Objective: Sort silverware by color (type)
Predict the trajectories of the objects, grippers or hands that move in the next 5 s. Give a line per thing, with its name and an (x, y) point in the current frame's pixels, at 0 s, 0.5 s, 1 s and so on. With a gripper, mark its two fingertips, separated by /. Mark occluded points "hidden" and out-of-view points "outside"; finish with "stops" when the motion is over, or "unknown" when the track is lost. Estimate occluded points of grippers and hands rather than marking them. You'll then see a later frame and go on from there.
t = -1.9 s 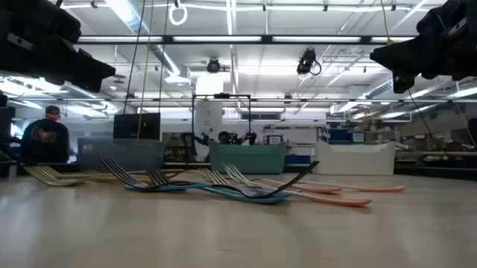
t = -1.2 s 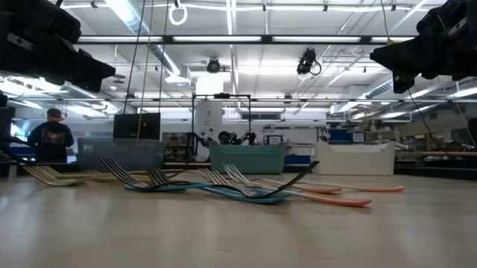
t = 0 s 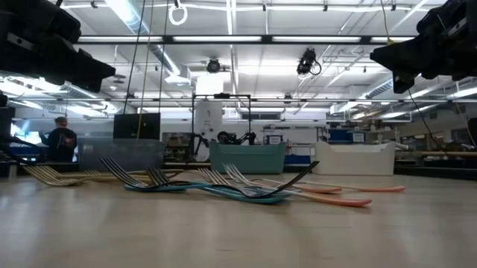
robot's left gripper: (113, 72)/(110, 70) (113, 70)/(111, 69) (115, 59)/(113, 57) (117, 26)/(115, 24) (127, 33)/(126, 30) (127, 33)/(126, 30) outside outside outside outside outside
robot's right gripper: (372, 55)/(370, 58) (372, 55)/(369, 58) (372, 42)/(370, 45) (373, 33)/(371, 38) (363, 40)/(362, 44) (362, 25)/(361, 29) (365, 11)/(363, 15) outside (316, 4)/(316, 7) (285, 13)/(285, 17) (264, 26)/(265, 29)

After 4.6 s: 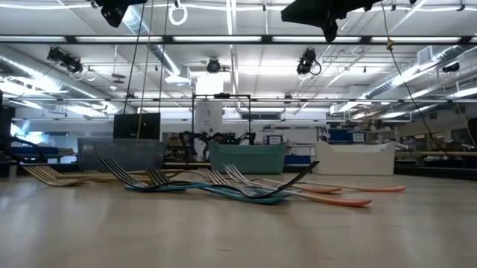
fork with orange and white handle: (315, 182) (315, 182) (315, 182) (315, 182) (315, 182) (315, 182) (315, 182) (314, 182) (313, 182) (305, 182) (302, 182)
fork with orange and white handle: (282, 182) (282, 182) (282, 182) (282, 182) (282, 182) (282, 182) (282, 182) (280, 181) (279, 179) (274, 180) (272, 181)
robot's left gripper: outside (149, 1)/outside (161, 11)/(160, 8) (158, 24)/(156, 22) stops
robot's right gripper: (280, 16)/(281, 20) (263, 29)/(263, 33) (258, 51)/(258, 54) (264, 95)/(264, 97) (284, 135)/(283, 135) (320, 164)/(315, 162) (316, 169)/(312, 167) (332, 184)/(326, 181) (324, 189)/(317, 186) (323, 185)/(319, 183) (309, 178)/(305, 177)

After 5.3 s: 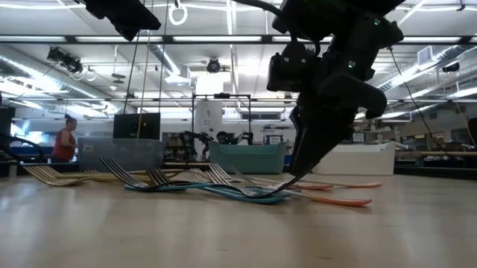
fork with orange and white handle: (301, 182) (297, 182) (307, 182) (301, 173) (285, 156) (270, 138) (259, 121) (255, 119) (255, 122) (252, 123) (250, 121)
robot's right gripper: (297, 175)/(293, 173) (303, 187)/(301, 185) (301, 185)/(301, 185) (290, 172)/(290, 171) (275, 151)/(275, 151) (262, 137)/(262, 137) (250, 120)/(250, 120) (244, 117)/(244, 117) (247, 121)/(247, 121) stops

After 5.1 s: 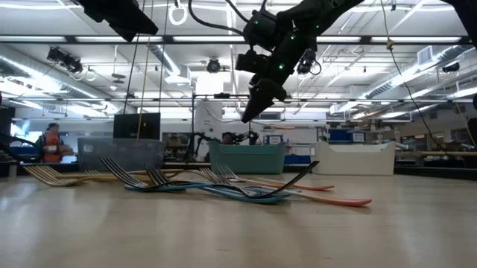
fork with orange and white handle: (250, 121) (247, 111) (246, 109) (245, 107) (244, 119) (242, 137) (238, 145) (238, 147) hidden hidden hidden
robot's left gripper: (156, 31)/(154, 29) (158, 29)/(156, 27) (161, 27)/(159, 25) (169, 29)/(169, 27) stops
robot's right gripper: (243, 120)/(243, 119) (241, 109)/(241, 109) (241, 108)/(241, 107) (239, 103)/(239, 103) (240, 116)/(240, 115) (239, 138)/(239, 138) (242, 148)/(242, 147) (243, 149)/(244, 149) (245, 150)/(246, 149) (245, 141)/(247, 140) (244, 129)/(246, 129)

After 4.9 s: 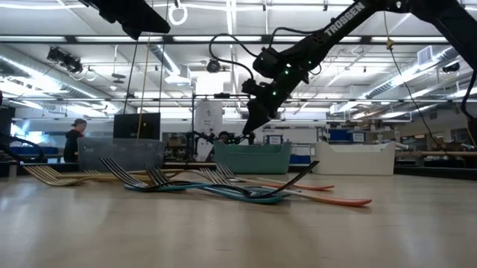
robot's left gripper: (168, 29)/(167, 28) (169, 30)/(168, 28) (169, 28)/(169, 26) (169, 28)/(168, 26) (166, 34)/(165, 32) (157, 48)/(156, 46) (151, 46)/(150, 44) (152, 44)/(151, 42) (150, 47)/(149, 46) (147, 44)/(146, 41) (147, 44)/(146, 41)
robot's right gripper: (243, 132)/(245, 132) (242, 115)/(244, 115) (243, 107)/(245, 108) (241, 106)/(244, 108) (240, 104)/(244, 107) (238, 100)/(243, 104) (242, 99)/(247, 102) (240, 119)/(245, 121) (241, 129)/(246, 131) (250, 133)/(255, 134) (250, 138)/(255, 138)

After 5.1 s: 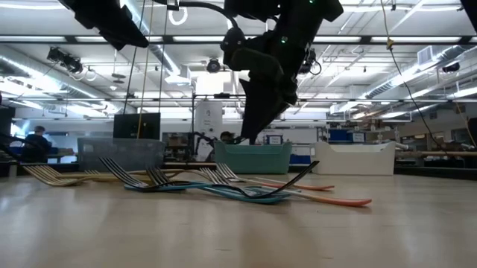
fork with orange and white handle: (274, 181) (274, 181) (274, 181) (274, 181) (280, 181) (278, 180) (278, 180) (277, 180) (277, 175) (275, 152) (270, 128)
robot's left gripper: (146, 45)/(145, 43) (141, 52)/(139, 50) (142, 51)/(140, 49) (142, 51)/(140, 49) (142, 51)/(140, 49) (142, 51)/(140, 49) (142, 51)/(140, 49) (142, 51)/(140, 49) (139, 54)/(138, 52) (139, 54)/(138, 52) (142, 50)/(141, 48)
robot's right gripper: (245, 135)/(250, 136) (248, 141)/(252, 142) (249, 166)/(255, 166) (253, 174)/(259, 173) (264, 184)/(269, 182) (266, 185)/(267, 185) (267, 186)/(268, 186) (265, 182)/(266, 182) (267, 177)/(267, 177) (264, 152)/(265, 152) (260, 124)/(261, 124)

